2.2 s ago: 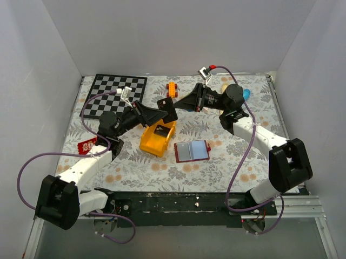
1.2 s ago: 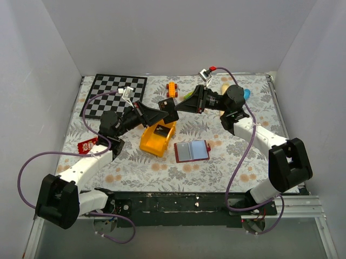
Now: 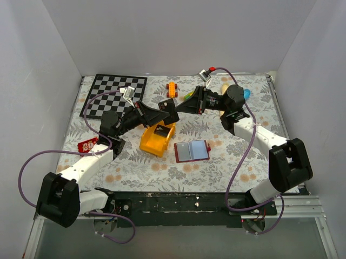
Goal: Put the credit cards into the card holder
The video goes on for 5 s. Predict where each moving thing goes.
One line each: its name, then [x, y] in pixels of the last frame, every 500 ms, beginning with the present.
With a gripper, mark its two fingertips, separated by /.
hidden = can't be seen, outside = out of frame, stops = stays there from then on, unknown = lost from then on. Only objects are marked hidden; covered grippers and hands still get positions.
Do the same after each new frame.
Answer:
black credit card: [169, 111] [169, 112] [169, 112] [170, 110] [170, 110] [170, 111] [172, 111] [174, 112] [176, 112] [177, 113] [186, 113]
black credit card: [169, 111] [169, 112] [169, 112] [172, 118] hidden [119, 187] stops
robot's left gripper: [169, 112]/[169, 112] [169, 112]/[169, 112] [169, 112]/[169, 112] [168, 112]/[169, 112] [169, 112]/[169, 112] [169, 112]/[169, 112] [170, 113]/[170, 113] [173, 114]/[173, 114] [175, 113]/[175, 113] [176, 115]/[176, 115] [167, 108]/[171, 109]
robot's right gripper: [175, 109]/[175, 108] [176, 109]/[176, 109] [176, 109]/[176, 109] [177, 108]/[177, 108] [178, 108]/[178, 108] [179, 109]/[178, 109] [179, 110]/[178, 110] [179, 110]/[179, 110] [179, 112]/[179, 112] [179, 112]/[179, 112] [188, 112]/[188, 112]

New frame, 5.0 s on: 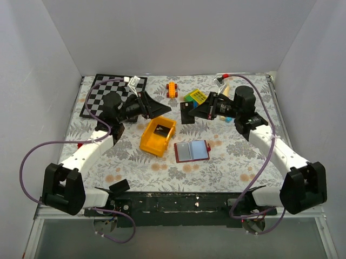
black credit card: [187, 113] [199, 124] [206, 138] [204, 146] [202, 147] [199, 146] [197, 145] [197, 146] [196, 148] stops
black credit card: [162, 131] [162, 131] [162, 131] hidden hidden hidden hidden [153, 129] stops
robot's left gripper: [167, 107]/[171, 108] [171, 118]/[181, 119] [172, 133]/[185, 133] [178, 145]/[187, 144] [181, 140]/[185, 140] [174, 136]/[177, 137] [173, 141]/[174, 142] [177, 150]/[178, 150] stops
robot's right gripper: [189, 112]/[189, 112] [204, 127]/[204, 127] [209, 139]/[209, 139] [204, 146]/[204, 146] [203, 146]/[203, 146] [200, 144]/[200, 144] [198, 144]/[198, 144] [198, 145]/[198, 145] stops

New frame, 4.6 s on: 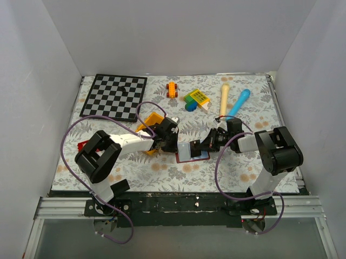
robot's right gripper: [196, 148]/[196, 148] [196, 147]/[196, 147] [195, 148]/[195, 148] [195, 147]/[195, 147] [197, 148]/[197, 148] [196, 148]/[196, 148] [196, 148]/[196, 148] [194, 149]/[194, 149] [193, 150]/[193, 150] [190, 151]/[190, 151] [189, 151]/[191, 152]

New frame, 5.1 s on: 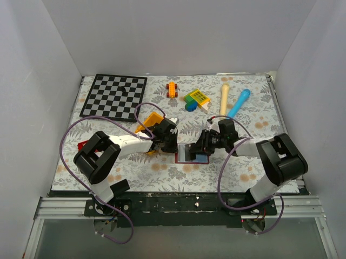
robot's right gripper: [190, 150]/[192, 151] [199, 151]/[200, 152] [198, 152]/[198, 152] [196, 154]/[196, 154] [192, 154]/[192, 154] [190, 155]/[190, 155] [193, 151]/[193, 151] [200, 151]/[200, 151] [197, 152]/[202, 153] [195, 151]/[199, 152] [195, 151]/[197, 152]

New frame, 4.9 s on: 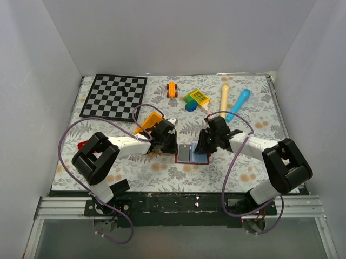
robot's left gripper: [177, 151]/[178, 151] [177, 151]/[178, 151] [177, 151]/[178, 151] [177, 151]/[178, 151] [177, 151]/[178, 151] [176, 151]/[177, 151] [173, 146]/[174, 146] [147, 123]/[151, 123] [118, 125]/[124, 120] [107, 120]/[117, 109] [102, 117]/[110, 105]
robot's right gripper: [195, 151]/[198, 152] [192, 151]/[194, 151] [188, 151]/[190, 151] [184, 148]/[186, 148] [178, 150]/[180, 151] [177, 143]/[179, 143] [187, 148]/[190, 148] [172, 162]/[176, 160] [148, 181]/[154, 173] [131, 196]/[133, 178] [129, 192]/[128, 175]

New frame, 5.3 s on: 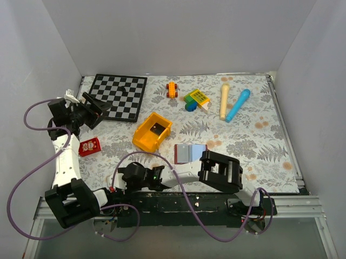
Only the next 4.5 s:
black credit card: hidden hidden hidden hidden hidden [153, 166] [152, 165] [151, 164] [154, 168] [161, 179]
robot's left gripper: [104, 116]/[111, 104] [105, 116]/[112, 104] [105, 116]/[112, 104] [106, 117]/[112, 105] [106, 117]/[112, 105] [106, 117]/[113, 105] [111, 116]/[119, 107] stops
robot's right gripper: [127, 193]/[126, 176] [123, 192]/[120, 176] [122, 192]/[120, 181] [124, 190]/[123, 187] [133, 173]/[133, 173] [155, 146]/[155, 146] [153, 164]/[161, 154] [150, 166]/[152, 162] [153, 164]/[154, 163] [163, 179]/[164, 178]

